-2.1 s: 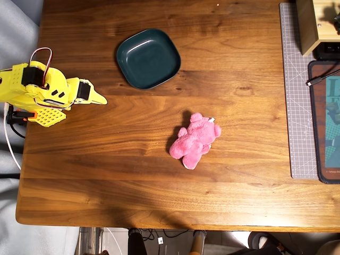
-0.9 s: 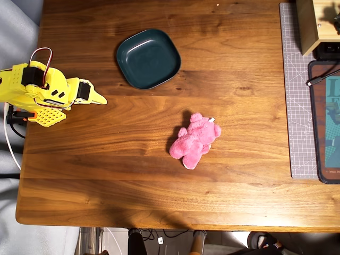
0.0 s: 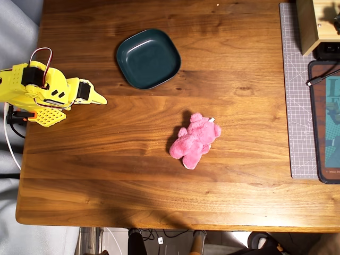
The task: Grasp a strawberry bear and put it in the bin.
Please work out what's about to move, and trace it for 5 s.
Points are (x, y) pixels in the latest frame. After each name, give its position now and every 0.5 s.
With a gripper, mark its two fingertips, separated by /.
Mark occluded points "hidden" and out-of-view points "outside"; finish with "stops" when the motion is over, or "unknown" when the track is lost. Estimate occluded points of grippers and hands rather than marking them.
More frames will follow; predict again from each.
yellow robot gripper: (107, 103)/(104, 103) (107, 103)/(104, 103) (110, 99)/(104, 102) (113, 96)/(105, 100) (118, 90)/(108, 96) (148, 102)/(133, 104) (183, 124)/(164, 120) (201, 138)/(178, 134) (212, 132)/(179, 129) (215, 136)/(180, 133) (216, 134)/(181, 131)

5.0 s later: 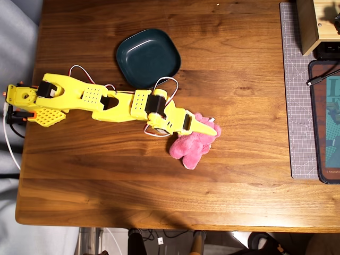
pink plush bear: (195, 140) (195, 140) (188, 139) (186, 116) (185, 111) (176, 50) (129, 22) (112, 24) (130, 40) (148, 55) (157, 61)
yellow robot gripper: (216, 134)/(181, 131) (210, 148)/(177, 140) (191, 142)/(180, 139) (190, 121)/(179, 120) (189, 116)/(178, 115) (180, 55)/(169, 58) (131, 18)/(121, 24) (113, 18)/(104, 24) (133, 38)/(123, 42) (152, 58)/(142, 60) (162, 58)/(149, 62)

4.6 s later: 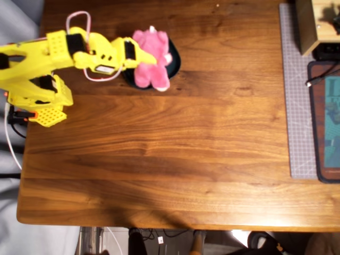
pink plush bear: (152, 58) (158, 62) (165, 65) (166, 68) (159, 72) (157, 73) stops
yellow robot gripper: (156, 62)/(146, 64) (163, 57)/(150, 61) (170, 52)/(154, 58) (167, 49)/(153, 56) (151, 49)/(145, 53) (121, 70)/(118, 72) (105, 88)/(103, 89) (106, 94)/(103, 96) (105, 98)/(103, 99) stops

